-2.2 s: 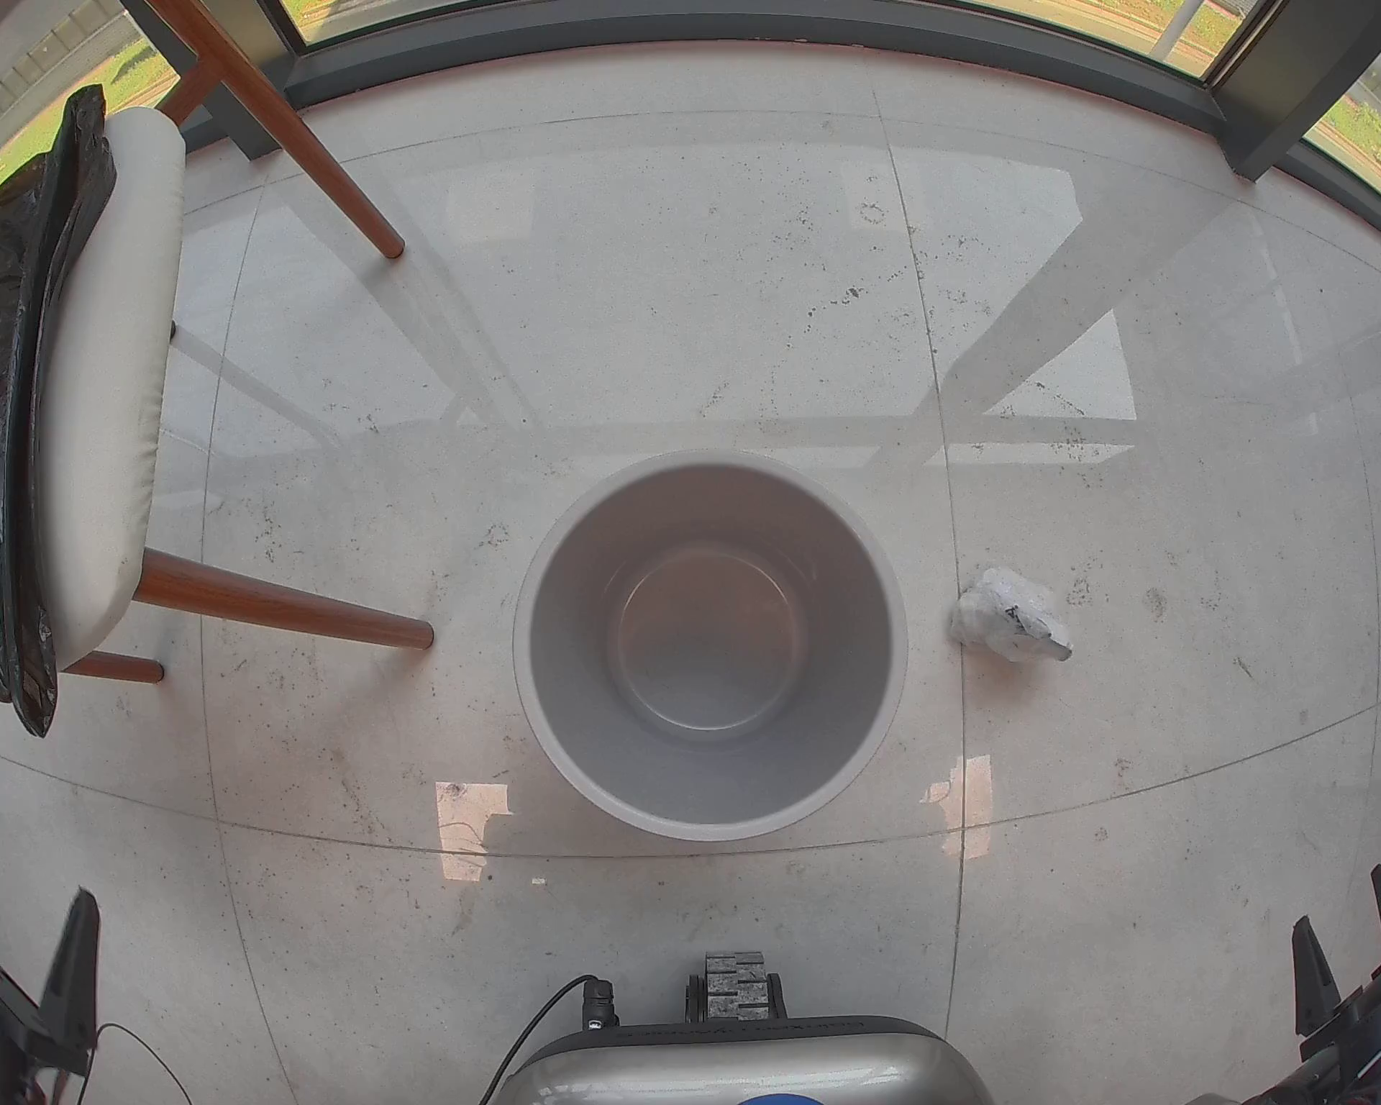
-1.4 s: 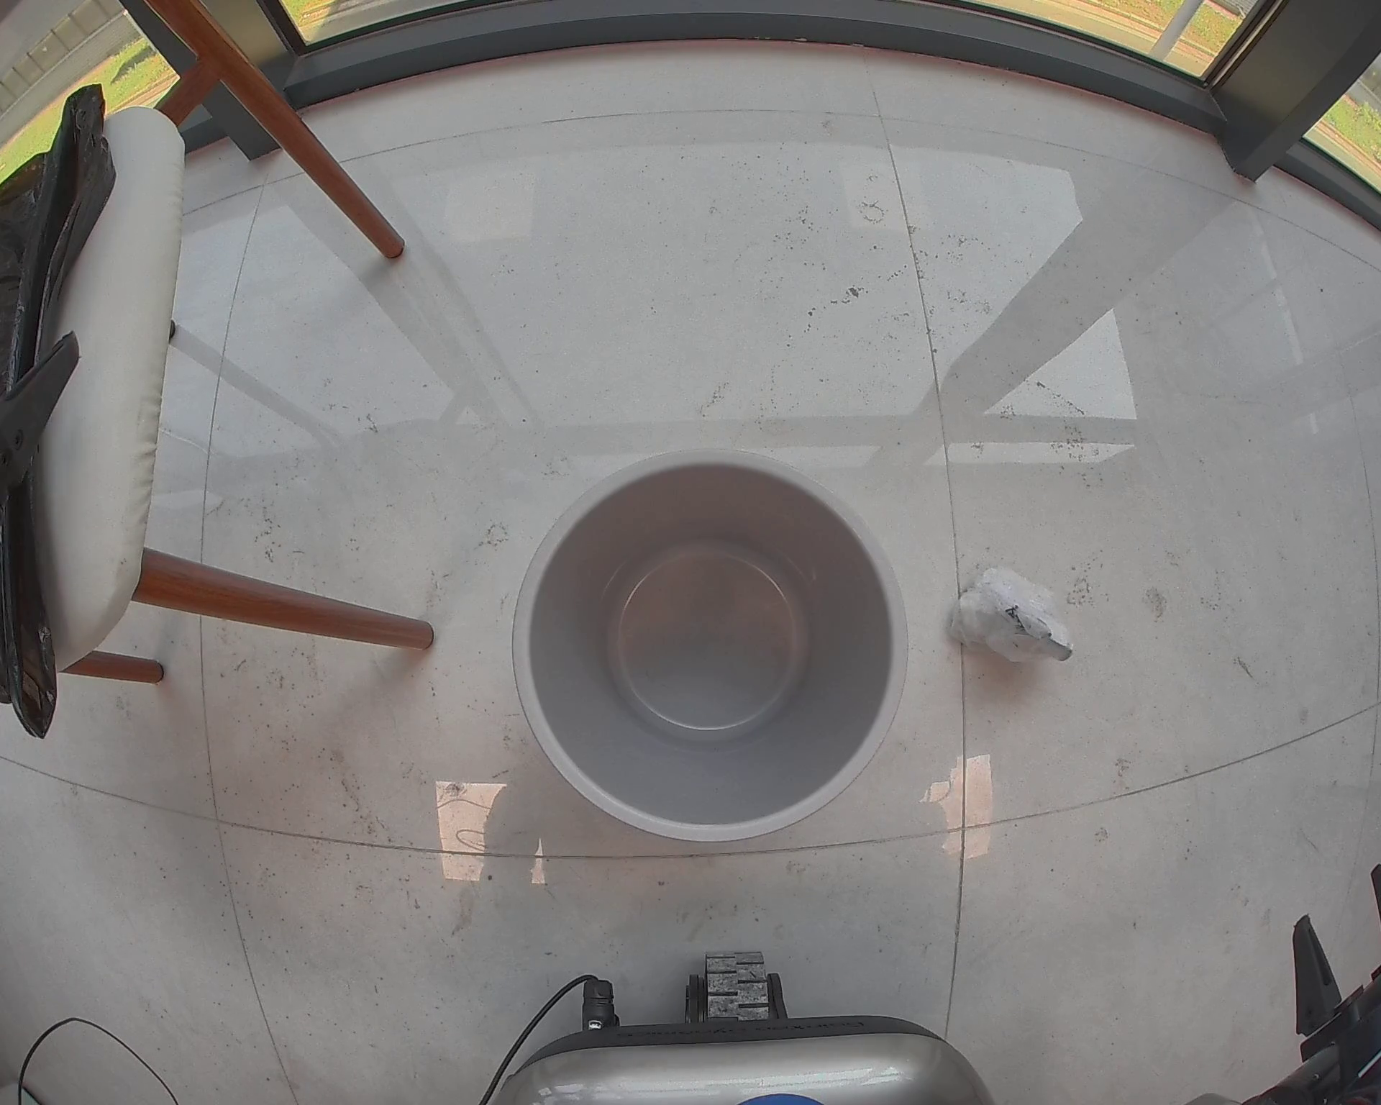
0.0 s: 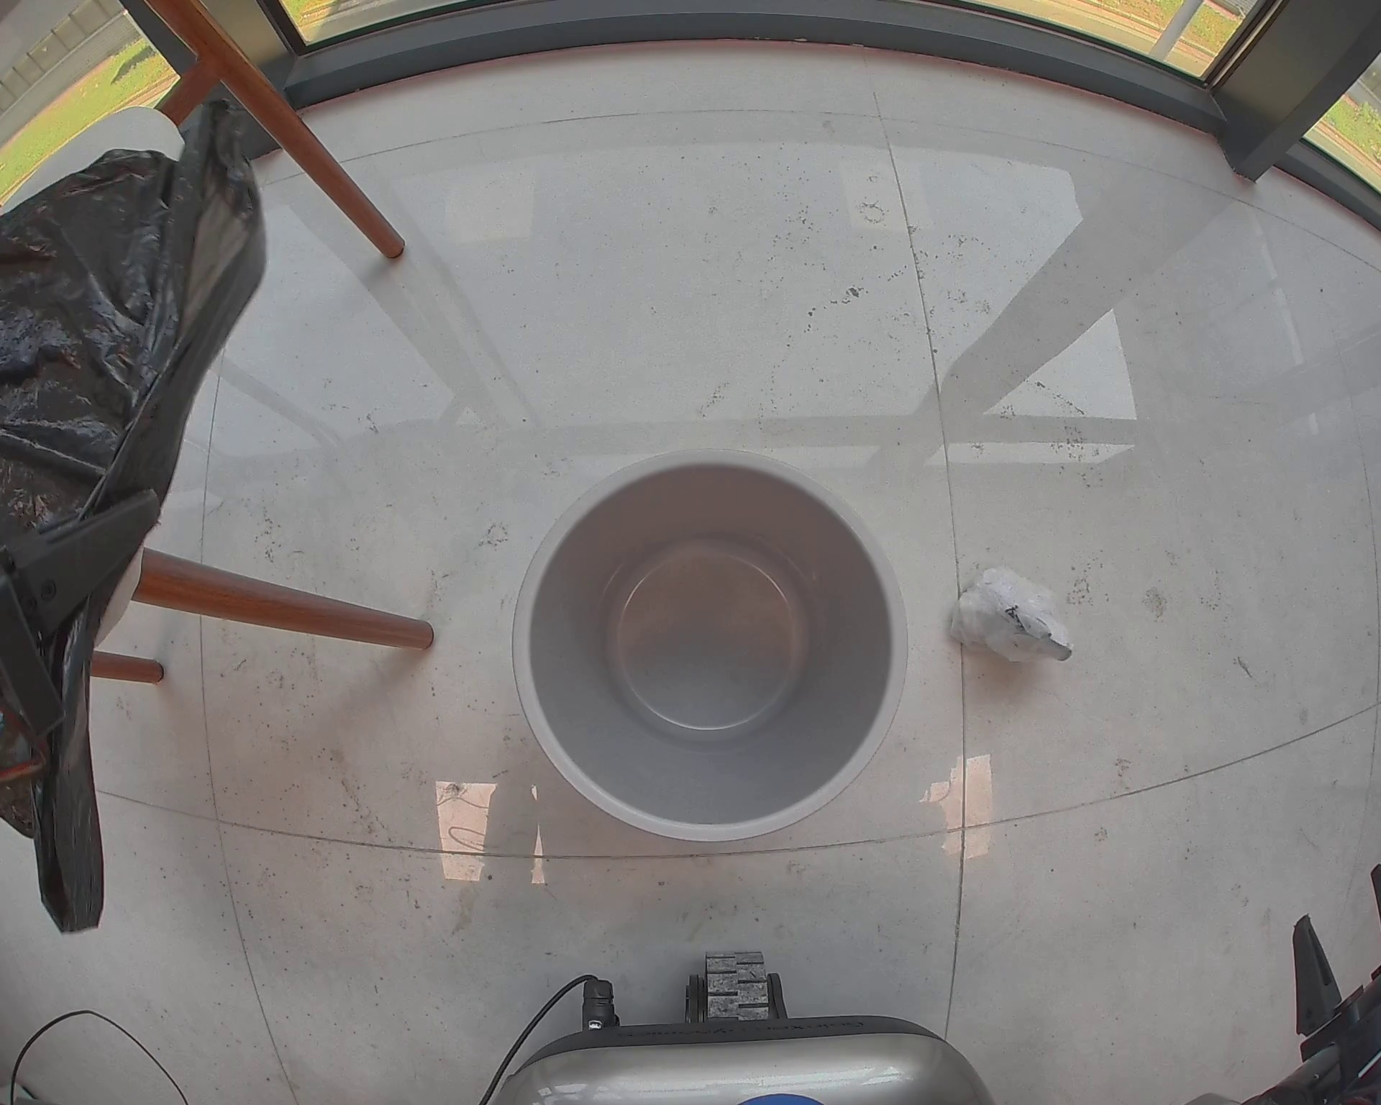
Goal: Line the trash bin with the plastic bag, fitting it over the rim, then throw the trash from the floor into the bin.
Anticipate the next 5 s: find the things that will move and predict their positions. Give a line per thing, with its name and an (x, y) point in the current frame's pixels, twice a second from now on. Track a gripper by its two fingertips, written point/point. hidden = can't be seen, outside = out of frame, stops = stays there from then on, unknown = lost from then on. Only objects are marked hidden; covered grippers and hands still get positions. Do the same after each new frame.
black plastic bag: (97, 410) (228, 511) (425, 524) (592, 589) (723, 726) (854, 863) (900, 849) (860, 781) (826, 745) (798, 710) (783, 664)
robot's left gripper: (147, 505)/(151, 507) (269, 775)/(270, 787) (614, 656)/(619, 668) (909, 863)/(917, 875) outside outside (1115, 996)/(1124, 1012) (985, 854)/(992, 867) (1084, 638)/(1092, 647) (972, 625)/(979, 633) (958, 504)/(965, 510)
robot's right gripper: (1302, 924)/(1374, 876) (1301, 925)/(1374, 876) (1329, 903)/outside outside (1278, 430)/(1269, 540) (1228, 400)/(1237, 517) (1227, 410)/(1236, 525) (1226, 409)/(1235, 524) (1220, 421)/(1231, 533) (1167, 748)/(1186, 761) (1051, 987)/(1053, 983)

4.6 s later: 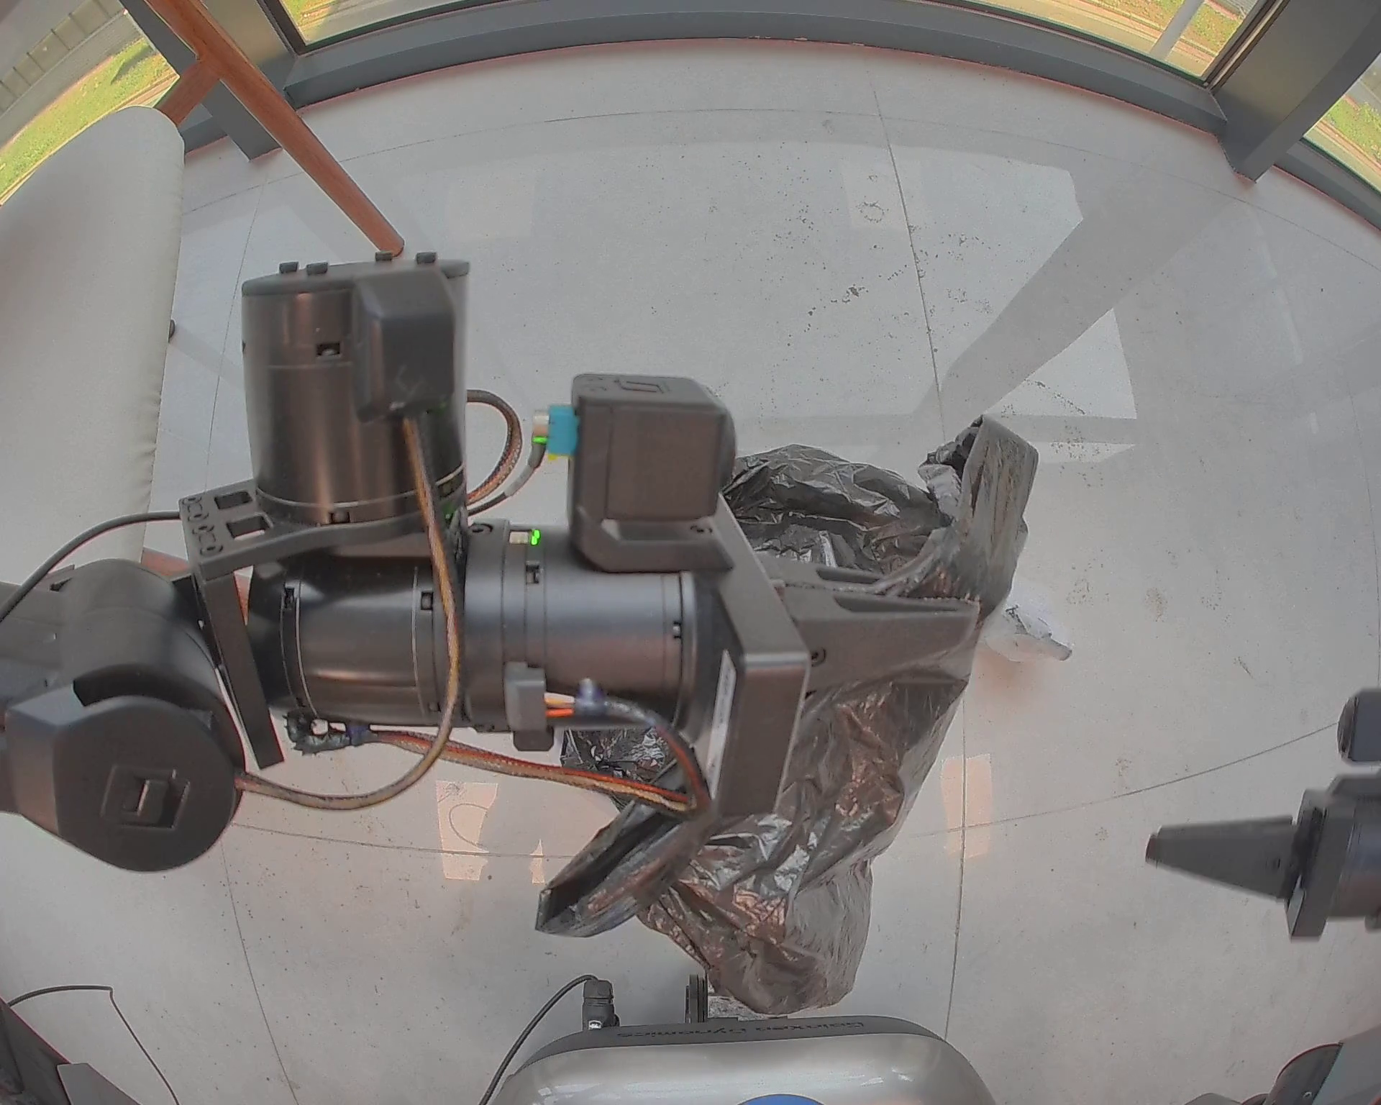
black plastic bag: (790, 704) (781, 654) (758, 629) (734, 605) (712, 617) (691, 637) (669, 658) (673, 658) (673, 658) (680, 658) (690, 668)
robot's left gripper: (961, 605)/(967, 611) (955, 494)/(962, 499) (897, 458)/(903, 463) (879, 479)/(885, 483) (818, 620)/(824, 626) (646, 727)/(650, 736) (596, 763)/(599, 771) (610, 749)/(615, 758) (615, 729)/(620, 737) (616, 722)/(621, 730) (619, 735)/(624, 744)
robot's right gripper: (1155, 849)/(1165, 840) (1009, 997)/(1012, 992) (782, 867)/(787, 864) (780, 661)/(784, 661) (894, 780)/(897, 779) (1041, 684)/(1043, 685) (902, 627)/(969, 693) (786, 609)/(896, 691) (765, 654)/(878, 725) (765, 657)/(859, 712) (772, 705)/(778, 708)

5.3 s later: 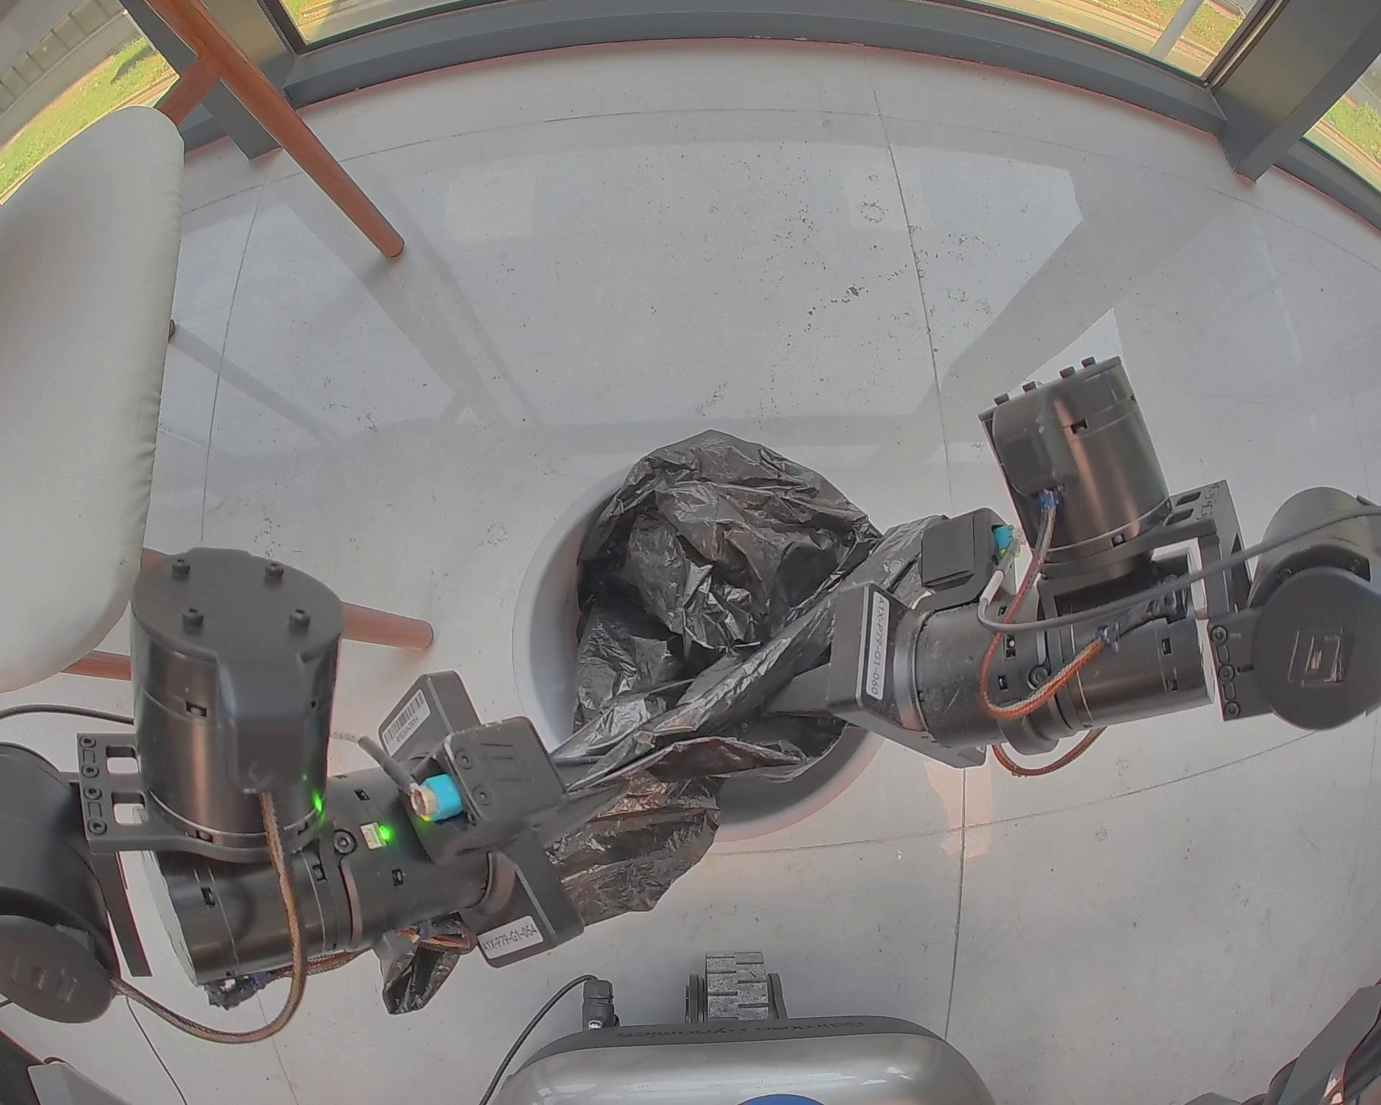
black plastic bag: (695, 678) (727, 685) (766, 688) (777, 686) (777, 686) (777, 688) (763, 690) (730, 687) (706, 643) (701, 596) (701, 602)
robot's left gripper: (610, 770)/(614, 778) (633, 778)/(739, 935) (649, 687)/(792, 845) (688, 648)/(797, 803) (697, 657)/(800, 804) (745, 735)/(749, 742) (742, 638)/(749, 643) (573, 548)/(579, 550) (497, 491)/(503, 492) (532, 448)/(538, 449) (541, 451)/(547, 451)
robot's right gripper: (771, 711)/(776, 713) (805, 768)/(810, 769) (840, 808)/(846, 808) (840, 806)/(845, 806) (837, 808)/(843, 808) (843, 801)/(848, 801) (891, 772)/(896, 771) (968, 723)/(973, 722) (994, 641)/(997, 641) (934, 543)/(937, 544) (899, 552)/(902, 552)

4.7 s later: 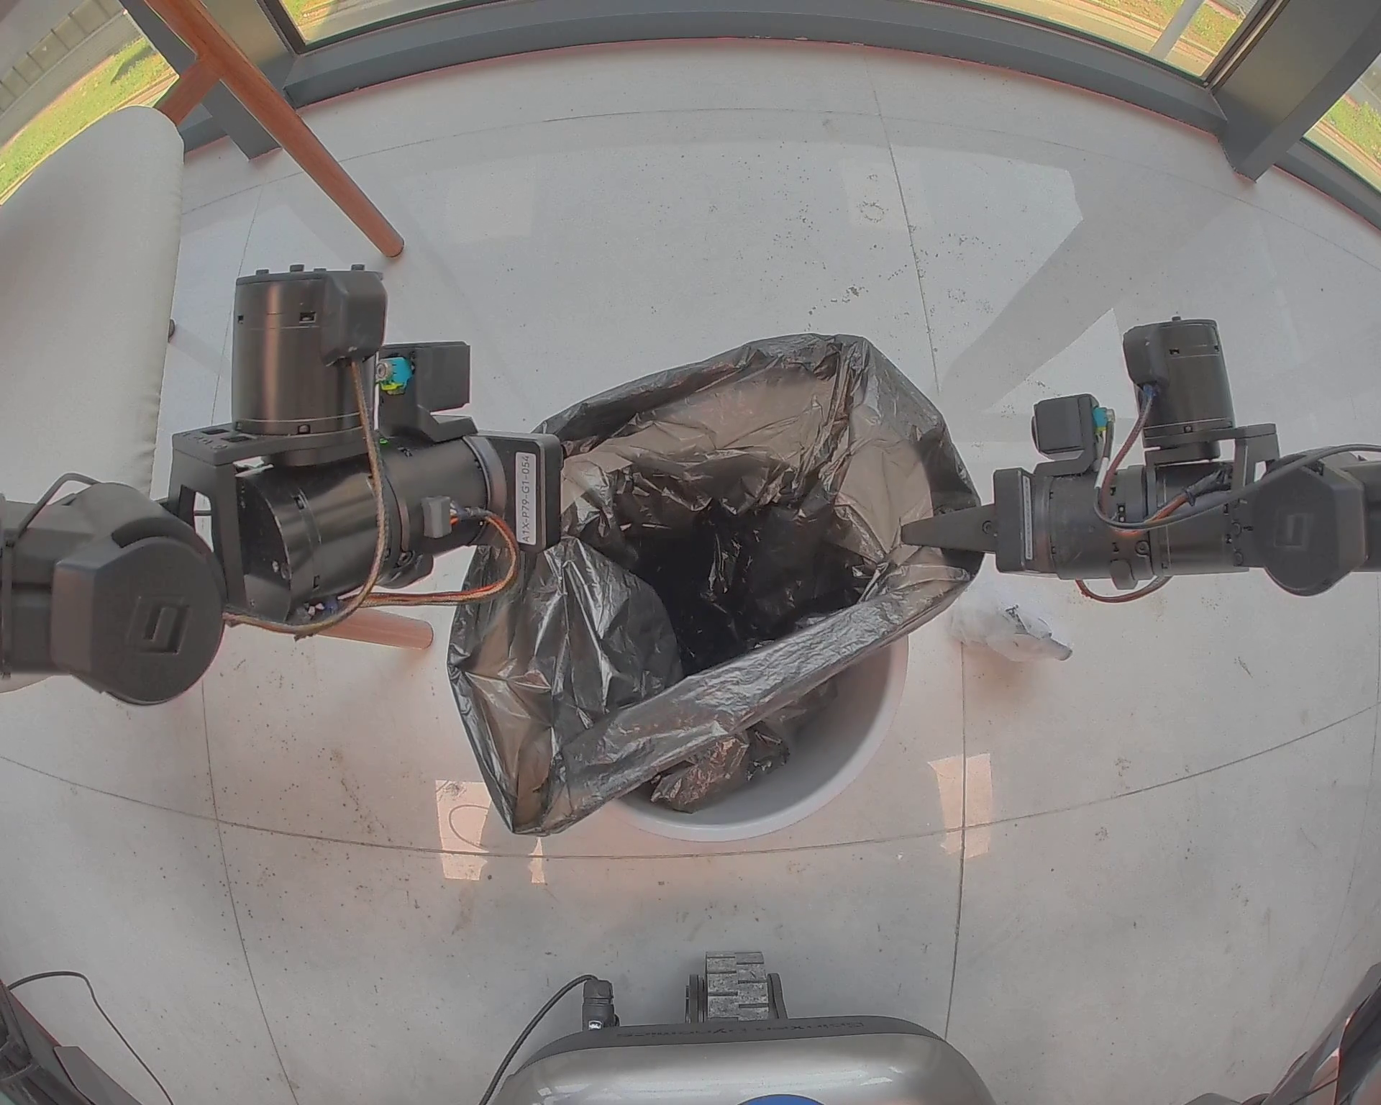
black plastic bag: (701, 578) (701, 617) (701, 656) (701, 695) (713, 683) (721, 674) (710, 676) stops
robot's left gripper: (544, 456)/(551, 457) (533, 463)/(539, 463) (515, 540)/(521, 541) (487, 594)/(493, 595) (490, 572)/(496, 573) (433, 587)/(548, 613) (371, 615)/(494, 646) (305, 543)/(430, 570) (270, 526)/(394, 561) (269, 528)/(394, 569) (267, 515)/(392, 553)
robot's right gripper: (906, 540)/(909, 541) (911, 563)/(914, 564) (928, 627)/(931, 628) (929, 660)/(932, 660) (899, 642)/(957, 643) (922, 644)/(980, 644) (932, 700)/(993, 693) (1043, 652)/(1105, 637) (1065, 667)/(1123, 611) (1021, 695)/(1077, 632) (1002, 660)/(1044, 614)

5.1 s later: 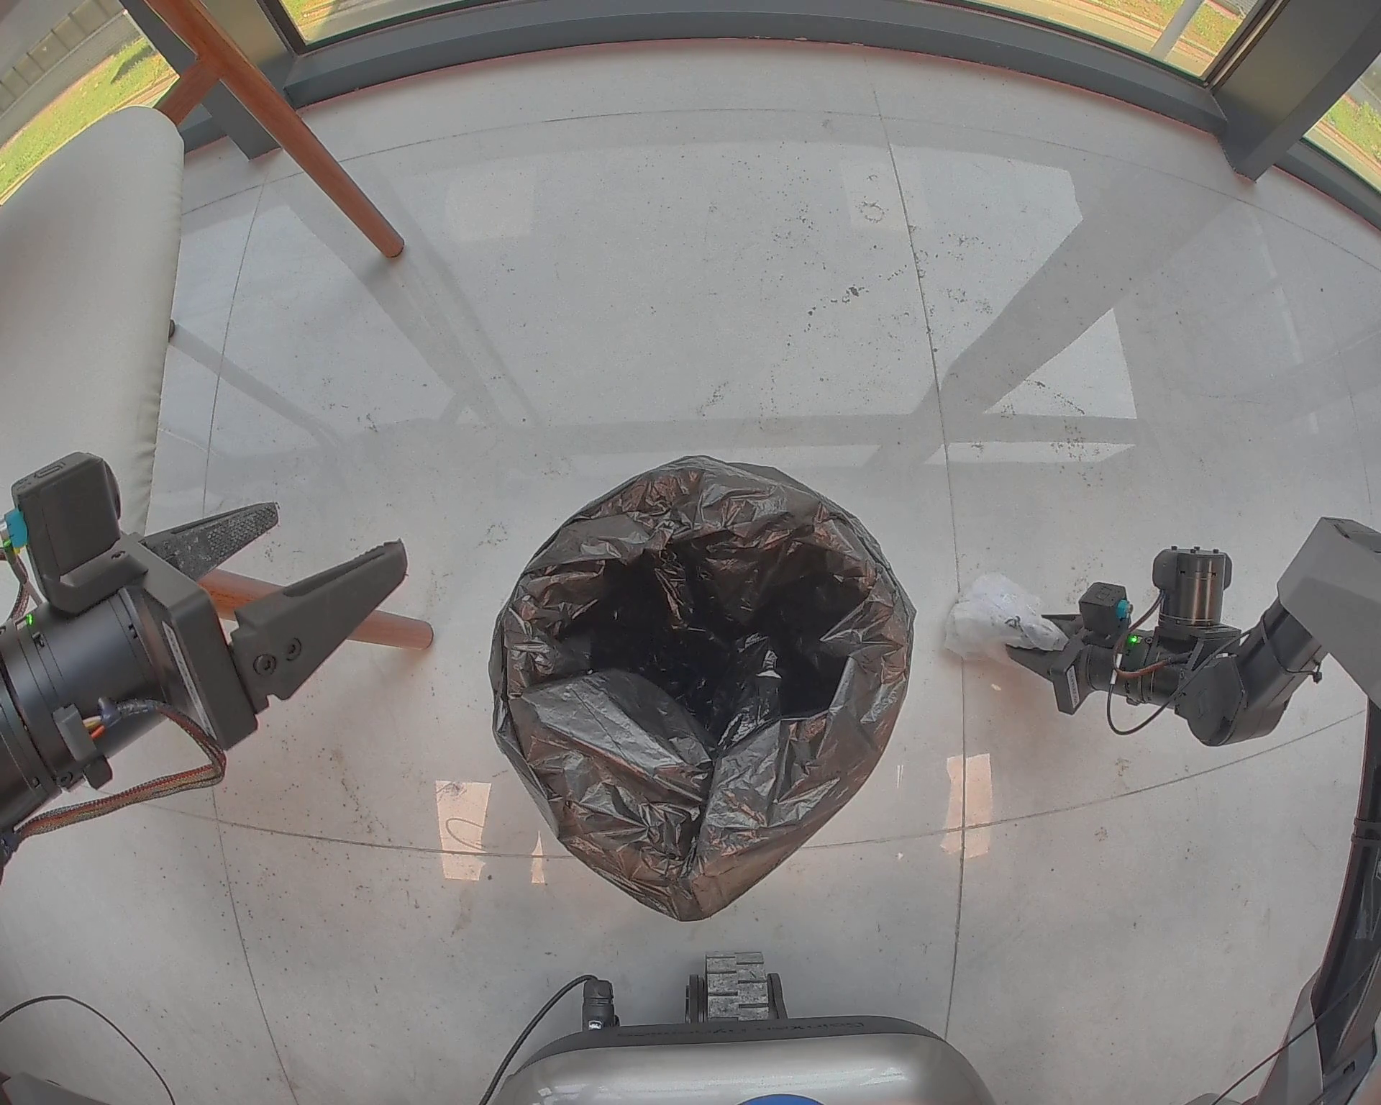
crumpled white trash: (1001, 619) (1036, 557) (936, 549) (837, 542) (738, 635) (719, 654) stops
robot's left gripper: (269, 517)/(394, 555) (270, 512)/(395, 550) (264, 488)/(389, 519) (261, 453)/(386, 475) (254, 426)/(378, 441) (62, 384)/(164, 314) outside (24, 910)/(98, 911) (65, 922)/(151, 957) (66, 928)/(163, 977) (64, 930)/(161, 977)
robot's right gripper: (1011, 651)/(1032, 628) (1047, 582)/(1053, 576) (1039, 541)/(1044, 537) (849, 590)/(854, 582) (788, 694)/(848, 618) (1170, 516)/(1217, 517) (1326, 812)/outside (1306, 916)/(1377, 868) (1298, 928)/(1372, 876) stops

